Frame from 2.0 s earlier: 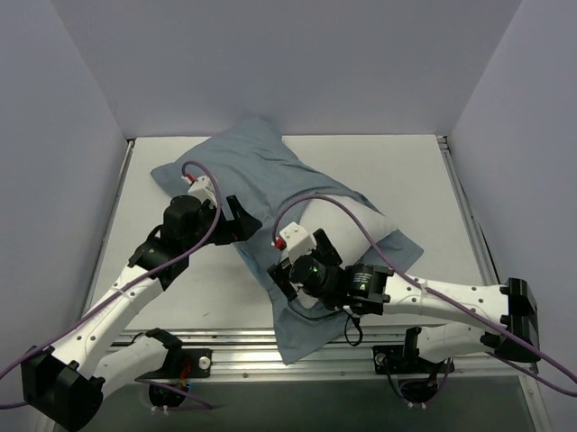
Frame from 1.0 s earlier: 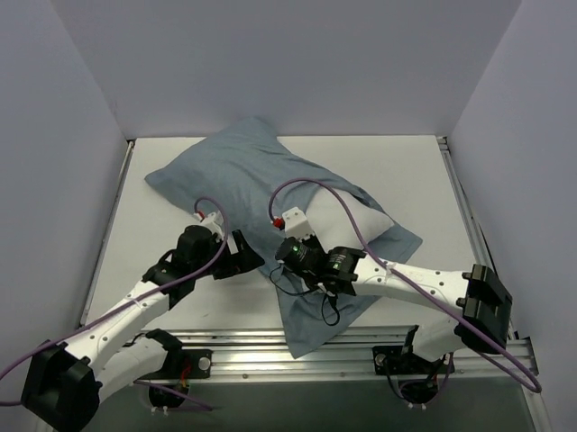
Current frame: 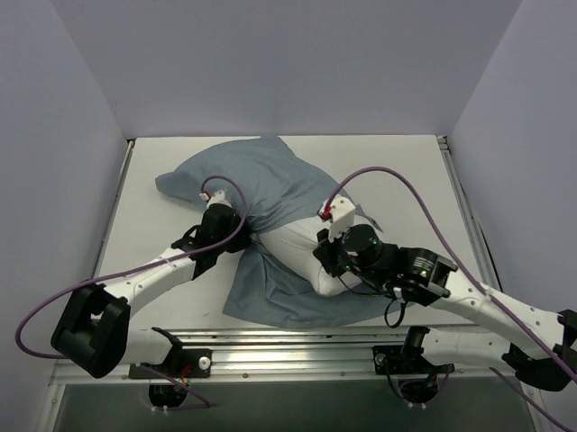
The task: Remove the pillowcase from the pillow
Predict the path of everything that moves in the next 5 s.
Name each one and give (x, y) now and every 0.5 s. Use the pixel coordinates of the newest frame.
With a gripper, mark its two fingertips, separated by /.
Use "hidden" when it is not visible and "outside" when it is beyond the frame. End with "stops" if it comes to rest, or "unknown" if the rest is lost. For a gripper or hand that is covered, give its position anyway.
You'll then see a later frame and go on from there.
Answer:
white pillow: (288, 221) (302, 233) (304, 241) (306, 242) (287, 237) (276, 234) (277, 233) (276, 230) (268, 245) (264, 263) (264, 270)
blue-grey pillowcase: (269, 216) (285, 205) (294, 195) (294, 195) (299, 190) (301, 188) (301, 189) (301, 187) (307, 196) stops
robot's left gripper: (253, 236)/(253, 236) (251, 213)/(251, 213) (219, 207)/(244, 196) (262, 252)/(288, 250) (229, 219)/(256, 215) (259, 249)/(288, 262) (270, 258)/(277, 260) (270, 256)/(270, 256) (245, 260)/(245, 260) (231, 277)/(231, 277) (231, 243)/(260, 249)
robot's right gripper: (314, 252)/(318, 249) (311, 265)/(314, 263) (286, 260)/(313, 244) (317, 245)/(346, 241) (268, 251)/(292, 242) (299, 234)/(329, 228) (302, 257)/(330, 250) (301, 260)/(312, 256) (342, 207)/(344, 208) (351, 202)/(353, 203) (341, 192)/(365, 197)

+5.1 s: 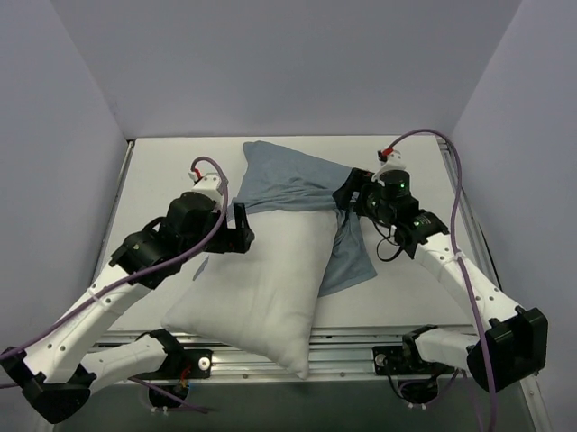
white pillow: (264, 271) (270, 274) (302, 253) (302, 253) (304, 252) (302, 250) (301, 249) (310, 244) (286, 273) (302, 277) (305, 274)
blue-grey pillowcase: (304, 200) (287, 201) (205, 220) (204, 220) (205, 220) (207, 216) (207, 215) (240, 224) (236, 211) (248, 209) (252, 202)
robot's left gripper: (222, 233)/(253, 235) (238, 260)/(263, 255) (250, 258)/(276, 258) (213, 251)/(242, 248) (210, 259)/(237, 256) (217, 257)/(241, 254) (227, 248)/(228, 247) (204, 230)/(204, 230) (192, 226)/(192, 226) (220, 226)/(220, 226) (220, 230)/(220, 230)
robot's right gripper: (334, 195)/(357, 199) (274, 208)/(296, 206) (269, 198)/(294, 190) (275, 223)/(307, 204) (265, 263)/(291, 237) (274, 246)/(277, 244) (275, 246)/(278, 244) (323, 228)/(326, 227) (359, 214)/(364, 212) (260, 279)/(285, 247) (260, 286)/(275, 258)

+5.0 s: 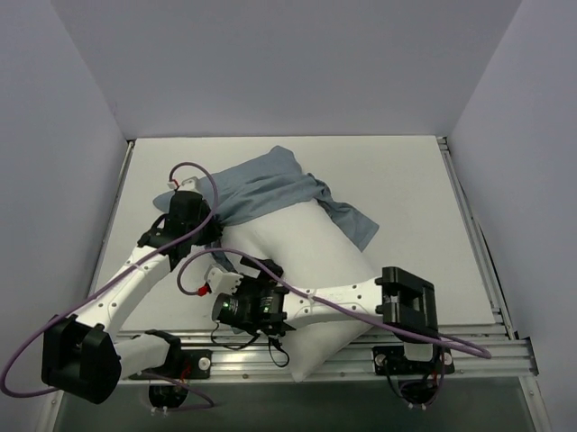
white pillow: (304, 277) (324, 240) (330, 236) (328, 244) (328, 245) (328, 246) (330, 247) (342, 247) (377, 251) (407, 249) (424, 243)
blue-grey pillowcase: (252, 203) (252, 192) (254, 225) (254, 234) (254, 234) (253, 234) (253, 235) (257, 234) (266, 239) (271, 232) (260, 220)
robot's left gripper: (221, 229)/(221, 229) (216, 233)/(216, 233) (208, 215)/(222, 208) (194, 236)/(213, 218) (196, 229)/(211, 210) (192, 223)/(207, 204) (184, 219)/(198, 199) (174, 208)/(174, 208) (131, 182)/(131, 182) (128, 178)/(128, 178) (123, 165)/(123, 165)
robot's right gripper: (253, 289)/(270, 259) (296, 253)/(297, 251) (320, 227)/(324, 225) (317, 241)/(320, 238) (313, 246)/(316, 243) (313, 245)/(316, 243) (314, 247)/(317, 245) (321, 249)/(324, 247) (373, 234)/(377, 233) (420, 228)/(425, 228) (440, 225)/(445, 225)

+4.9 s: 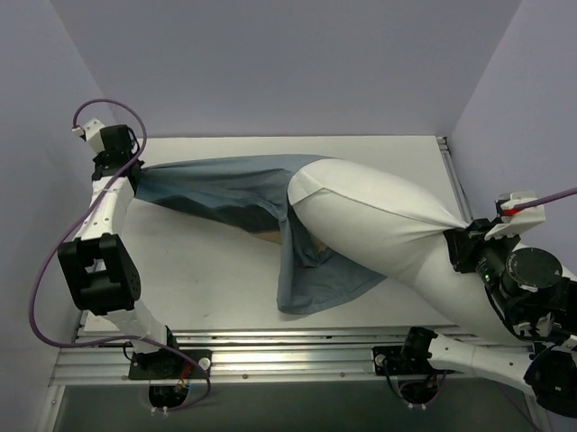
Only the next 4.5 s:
white pillow: (422, 245) (431, 236) (391, 219) (396, 187) (392, 209) (392, 224) (378, 220) (371, 219) stops
blue-grey pillowcase: (261, 219) (257, 223) (252, 229) (258, 237) (263, 250) (270, 260) (273, 265) stops
robot's left gripper: (125, 167)/(125, 167) (111, 165)/(111, 165) (119, 152)/(119, 152) (146, 140)/(146, 140) (202, 207)/(202, 207) (181, 235)/(204, 225) (171, 221)/(198, 211) (108, 207)/(146, 198) (46, 239)/(92, 224) (58, 244)/(102, 230)
robot's right gripper: (442, 225)/(447, 224) (462, 217)/(467, 217) (403, 200)/(408, 199) (388, 149)/(393, 150) (385, 177)/(389, 177) (361, 196)/(364, 196) (352, 194)/(385, 196) (434, 169)/(479, 182) (502, 208)/(552, 229) (508, 216)/(557, 239)

